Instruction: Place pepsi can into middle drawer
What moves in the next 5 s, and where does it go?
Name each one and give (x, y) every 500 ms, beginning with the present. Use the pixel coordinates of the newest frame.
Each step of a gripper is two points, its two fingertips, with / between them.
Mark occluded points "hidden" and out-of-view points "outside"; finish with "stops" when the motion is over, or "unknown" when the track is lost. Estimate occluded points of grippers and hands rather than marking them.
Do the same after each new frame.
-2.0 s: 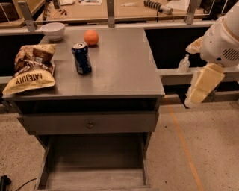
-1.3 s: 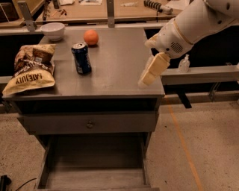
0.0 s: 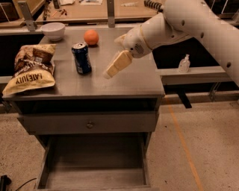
blue pepsi can: (81, 58) (81, 58) (81, 58) (81, 58) (81, 58) (83, 58) (92, 59) (98, 61) (100, 65) (96, 73) (90, 93)
robot gripper with yellow fingers: (106, 76)/(115, 41) (94, 72)/(105, 39) (83, 67)/(94, 37) (74, 64)/(86, 37) (72, 64)/(81, 43) (74, 62)/(82, 46) (82, 63)/(89, 45) (88, 66)/(95, 46) (90, 69)/(97, 49) (84, 77)/(92, 57) (76, 97)/(86, 76)

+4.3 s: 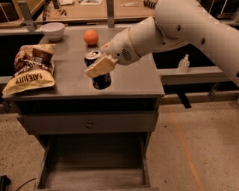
blue pepsi can: (97, 69) (92, 85) (86, 108) (82, 121) (81, 137) (81, 149) (82, 151) (86, 159) (90, 165) (92, 168) (92, 167)
robot gripper with yellow fingers: (86, 73)/(94, 53) (79, 89)/(89, 69) (70, 113)/(82, 92) (67, 126)/(79, 106) (68, 144)/(78, 124) (69, 157)/(78, 136) (69, 158)/(78, 137) (76, 167)/(83, 147) (80, 172)/(87, 154) (83, 176)/(90, 155) (83, 178)/(93, 150)

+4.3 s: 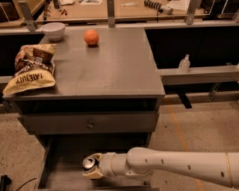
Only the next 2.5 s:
robot gripper with yellow fingers: (83, 175)/(89, 157) (83, 177)/(92, 152) (82, 180)/(95, 147) (83, 179)/(100, 141) (87, 173)/(105, 141) (100, 164)/(110, 150)

